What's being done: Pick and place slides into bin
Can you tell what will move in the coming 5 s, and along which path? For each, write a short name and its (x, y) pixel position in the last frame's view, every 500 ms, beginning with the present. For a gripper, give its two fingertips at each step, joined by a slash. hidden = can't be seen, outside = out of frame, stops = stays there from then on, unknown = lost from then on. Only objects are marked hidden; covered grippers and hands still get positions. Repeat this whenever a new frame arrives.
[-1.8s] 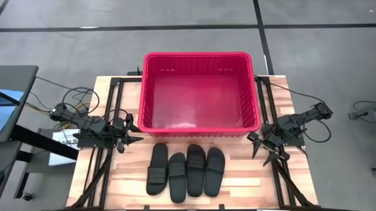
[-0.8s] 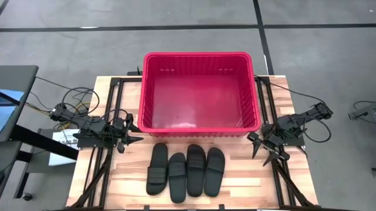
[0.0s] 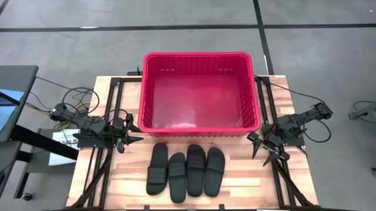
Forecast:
robot's left gripper: (145, 133)/(143, 139) (145, 132)/(144, 138) (145, 132)/(144, 137) (143, 143)/(140, 146) (133, 151)/(128, 152) (132, 152)/(126, 156) (139, 165)/(135, 171) (143, 163)/(140, 169) (148, 165)/(146, 171) (149, 167)/(147, 174) (150, 168)/(148, 174)

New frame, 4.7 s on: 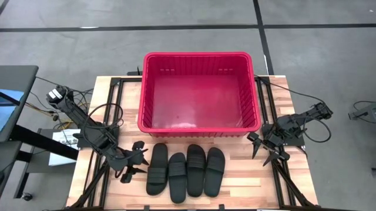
robot's left gripper: (149, 166)/(146, 172) (152, 169)/(150, 175) (154, 166)/(152, 173) (153, 168)/(151, 175) (152, 169)/(150, 175) (153, 169)/(151, 175) (154, 170)/(152, 176) (153, 174)/(152, 175) stops

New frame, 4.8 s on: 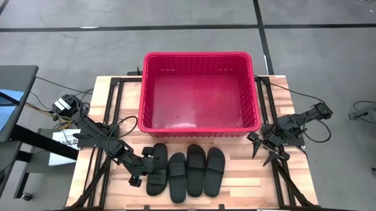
black slide sandal: (157, 169) (157, 169) (155, 170) (152, 173) (150, 158) (158, 134) (162, 101) (172, 83) (181, 88) (183, 96) (183, 98)
robot's left gripper: (152, 174)/(152, 174) (153, 174)/(153, 174) (151, 176)/(151, 176) (147, 183)/(147, 183) (145, 169)/(145, 169) (154, 145)/(154, 145) (162, 104)/(162, 104) (169, 93)/(169, 93) (176, 95)/(176, 95) (178, 102)/(178, 102) (179, 103)/(179, 103)

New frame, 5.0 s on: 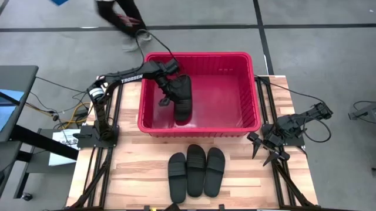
black slide sandal: (183, 98) (183, 99) (180, 105) (178, 108) stops
robot's left gripper: (179, 103)/(179, 103) (179, 103)/(179, 104) (179, 102)/(179, 103) (180, 101)/(179, 104) (179, 100)/(178, 104) (179, 93)/(178, 94) (175, 66)/(175, 66) (154, 60)/(154, 60) (149, 87)/(149, 87) (150, 99)/(150, 99) (150, 103)/(150, 103)

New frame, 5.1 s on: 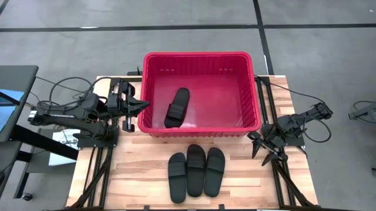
robot's left gripper: (150, 103)/(150, 103) (150, 102)/(150, 102) (150, 103)/(150, 103) (148, 108)/(148, 108) (142, 107)/(142, 107) (142, 107)/(142, 107) (142, 107)/(142, 107) (143, 108)/(143, 108) (145, 110)/(145, 110) stops
robot's right gripper: (262, 166)/(253, 158) (282, 160)/(269, 155) (283, 169)/(268, 165) (260, 184)/(246, 174) (230, 167)/(221, 153) (225, 159)/(216, 146) (228, 158)/(217, 146) (212, 142)/(210, 127) (217, 145)/(218, 132) (213, 172)/(215, 161) (207, 200)/(209, 189)

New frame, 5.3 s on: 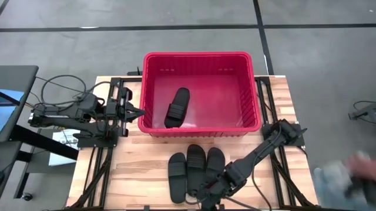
black slide sandal: (196, 170) (196, 170) (196, 170) (196, 170) (196, 170) (196, 170) (196, 170) (201, 167) (208, 165) (210, 171) (211, 175)
dark gray slide sandal: (214, 172) (214, 172) (214, 172) (214, 172) (214, 172) (214, 172) (215, 172) (220, 170) (227, 168) stops
robot's right gripper: outside/(202, 207) (205, 209)/(205, 202) (201, 203)/(198, 194) (201, 201)/(197, 193) (203, 200)/(199, 192) (199, 196)/(196, 190) (200, 194)/(200, 193) (205, 192)/(205, 192) (211, 188)/(211, 188) (215, 189)/(215, 189) (217, 192)/(217, 192)

